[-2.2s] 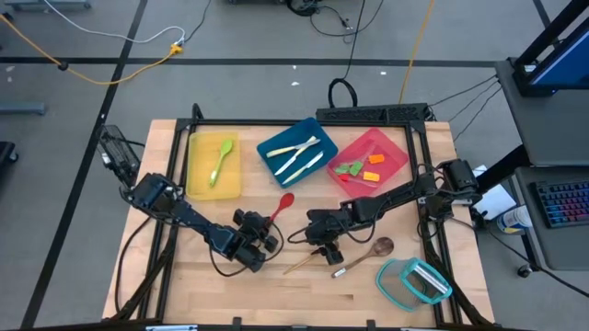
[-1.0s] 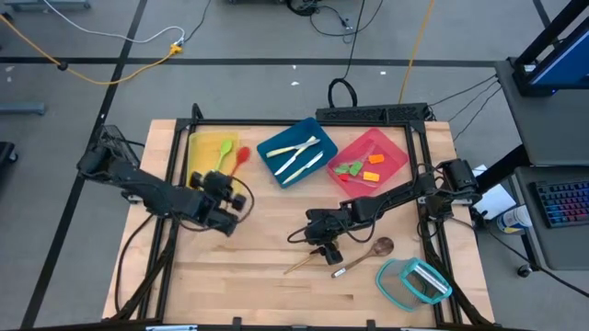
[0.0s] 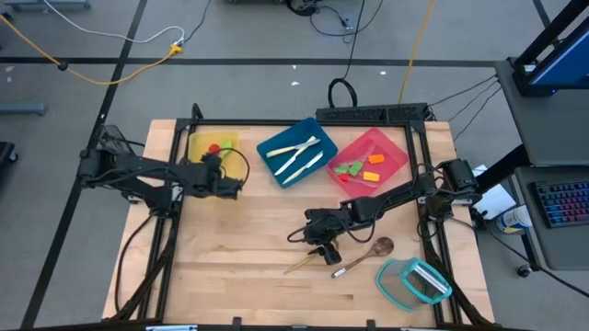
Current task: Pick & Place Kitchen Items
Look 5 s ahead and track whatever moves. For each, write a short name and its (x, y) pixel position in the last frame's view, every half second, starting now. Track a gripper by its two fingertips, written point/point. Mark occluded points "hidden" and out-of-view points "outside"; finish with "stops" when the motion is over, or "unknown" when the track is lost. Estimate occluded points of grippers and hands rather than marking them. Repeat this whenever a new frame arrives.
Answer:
light wooden spoon: (313, 257) (313, 257) (313, 257) (313, 257) (313, 257) (313, 257) (311, 255) (307, 243) (302, 229) (301, 225) (300, 223)
robot's left gripper: (203, 168)/(206, 169) (197, 165)/(205, 168) (209, 164)/(215, 167) (235, 165)/(239, 168) (243, 172)/(248, 176) (243, 171)/(248, 175) (254, 181)/(258, 185) (268, 210)/(270, 216) (273, 226)/(273, 232) (280, 220)/(281, 228) (288, 220)/(288, 226)
robot's right gripper: (308, 254)/(303, 243) (308, 254)/(303, 243) (308, 254)/(303, 243) (308, 255)/(303, 244) (314, 261)/(309, 250) (313, 263)/(308, 252) (311, 253)/(310, 252) (303, 246)/(303, 245) (293, 227)/(293, 226) stops

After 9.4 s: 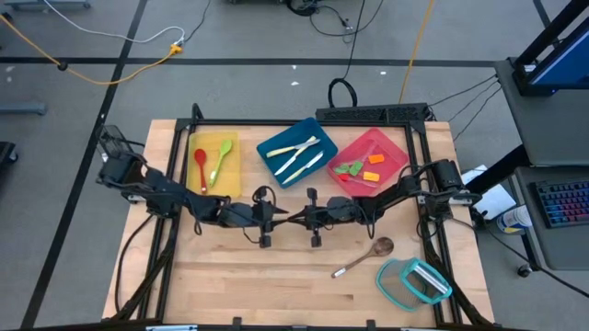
light wooden spoon: (296, 219) (296, 218) (296, 218) (297, 218) (297, 218) (298, 219) (267, 205) (224, 171) (211, 173) (204, 167) (211, 166)
robot's left gripper: (288, 213)/(289, 220) (283, 217)/(284, 224) (281, 215)/(282, 222) (283, 216)/(283, 222) (283, 218)/(283, 220) (281, 220)/(281, 221) (260, 207)/(260, 209) (219, 176)/(221, 177) (205, 174)/(207, 174) (196, 167)/(198, 167) (209, 161)/(214, 162)
robot's right gripper: (288, 219)/(288, 218) (289, 218)/(289, 217) (288, 218)/(288, 217) (288, 218)/(288, 217) (289, 219)/(289, 217) (288, 222)/(288, 214) (292, 236)/(291, 227) stops

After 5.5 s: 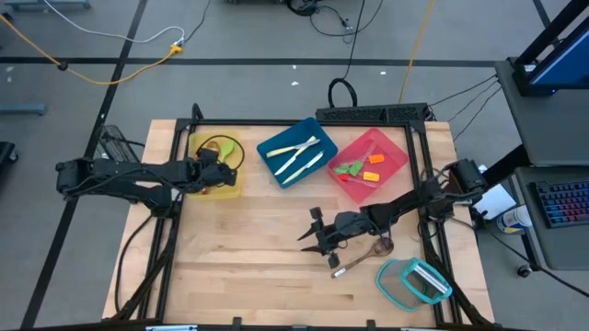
dark wooden spoon with metal tip: (365, 257) (365, 257) (365, 256) (364, 252) (362, 247) (362, 247) (360, 242) (336, 228) (313, 226) (306, 221) (304, 215)
robot's left gripper: (217, 163)/(222, 164) (218, 164)/(222, 165) (218, 164)/(222, 165) (218, 164)/(222, 165) (218, 164)/(223, 166) (218, 164)/(223, 166) (225, 164)/(229, 166) (268, 180)/(271, 184) (288, 207)/(289, 212) (289, 216)/(289, 221) (289, 214)/(290, 219)
robot's right gripper: (300, 249)/(298, 240) (333, 256)/(329, 245) (352, 269)/(347, 258) (353, 258)/(350, 252) (343, 254)/(340, 247) (350, 253)/(346, 244) (351, 246)/(350, 245) (325, 231)/(324, 229) (299, 231)/(299, 228) (294, 224)/(294, 221) (293, 217)/(293, 215)

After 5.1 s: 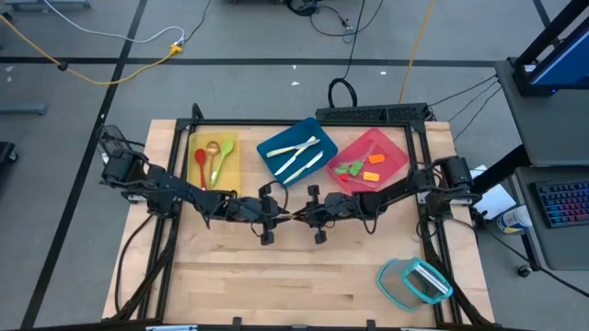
dark wooden spoon with metal tip: (304, 214) (303, 212) (303, 210) (303, 209) (302, 209) (296, 203) (271, 184) (230, 162) (214, 172) stops
robot's left gripper: (289, 214)/(289, 219) (288, 209)/(289, 214) (289, 208)/(290, 214) (289, 210)/(289, 212) (289, 210)/(289, 212) (287, 204)/(287, 206) (265, 188)/(266, 190) (221, 167)/(223, 168) (211, 175)/(215, 176) (214, 173)/(219, 174) (205, 167)/(207, 167)
robot's right gripper: (293, 216)/(292, 214) (292, 213)/(291, 211) (291, 213)/(291, 210) (291, 213)/(291, 210) (291, 213)/(291, 210) (290, 217)/(290, 206) (293, 240)/(290, 229) stops

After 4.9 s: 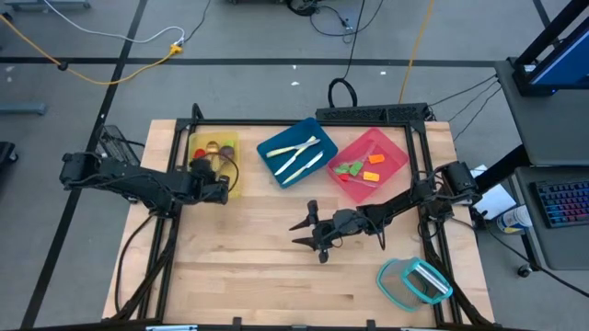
robot's left gripper: (207, 168)/(210, 168) (222, 169)/(222, 169) (219, 179)/(220, 179) (215, 177)/(215, 177) (239, 177)/(240, 178) (229, 179)/(229, 181) (228, 195)/(228, 197) stops
robot's right gripper: (292, 239)/(290, 229) (292, 237)/(290, 227) (292, 236)/(290, 227) (291, 236)/(290, 226) (308, 219)/(308, 208) (346, 206)/(347, 196) (360, 204)/(360, 194) (363, 205)/(363, 195) (367, 204)/(367, 194) (366, 205)/(366, 195) (368, 215)/(366, 206)

